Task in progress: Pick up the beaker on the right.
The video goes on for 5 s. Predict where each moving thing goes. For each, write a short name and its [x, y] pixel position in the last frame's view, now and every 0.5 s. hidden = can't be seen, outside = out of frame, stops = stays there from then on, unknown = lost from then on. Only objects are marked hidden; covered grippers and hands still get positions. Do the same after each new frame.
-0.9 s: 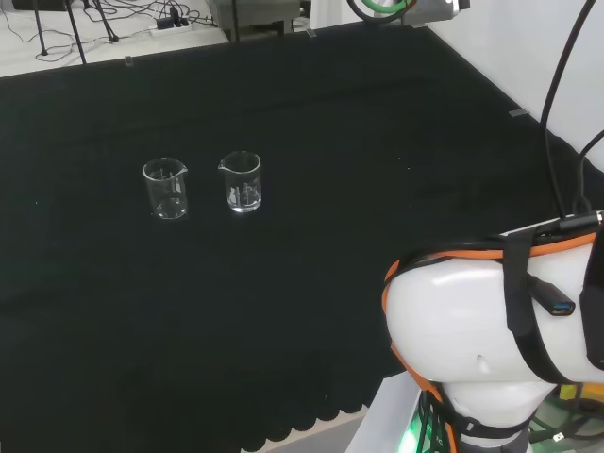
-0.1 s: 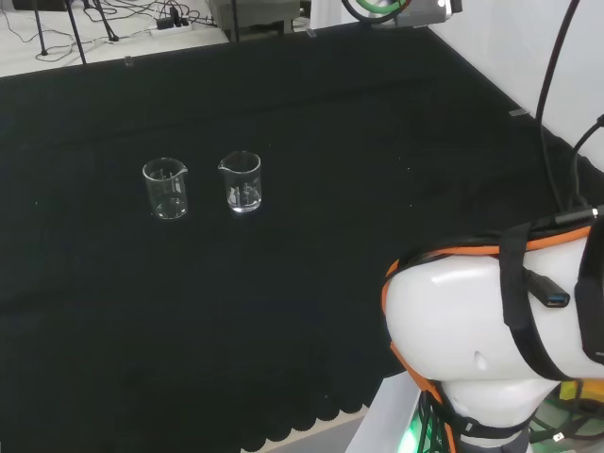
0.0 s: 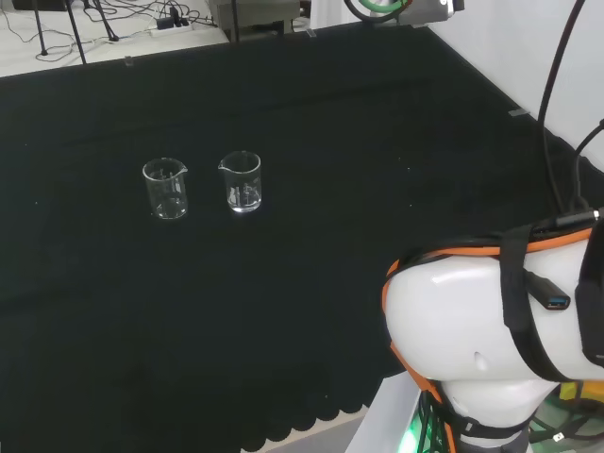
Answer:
robot's hand: outside outside [333, 0] [326, 41] [309, 79] [298, 110] [296, 123] [284, 146] [265, 156] [252, 156] [245, 156]

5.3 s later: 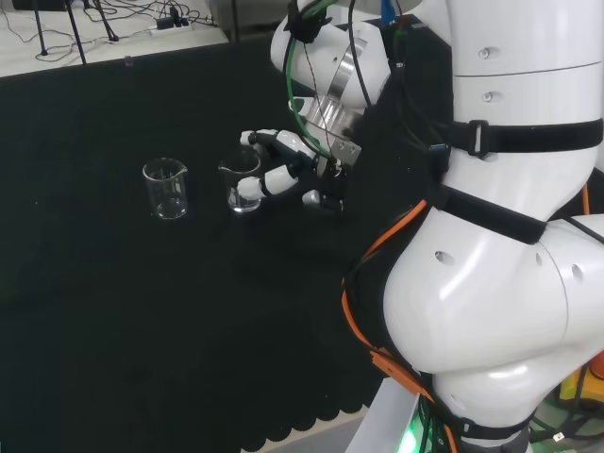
robot's hand: [245, 159] [246, 161] [241, 160] [237, 164] [233, 162] [229, 166] [227, 166] [226, 166] [224, 172] [220, 176] [218, 169]

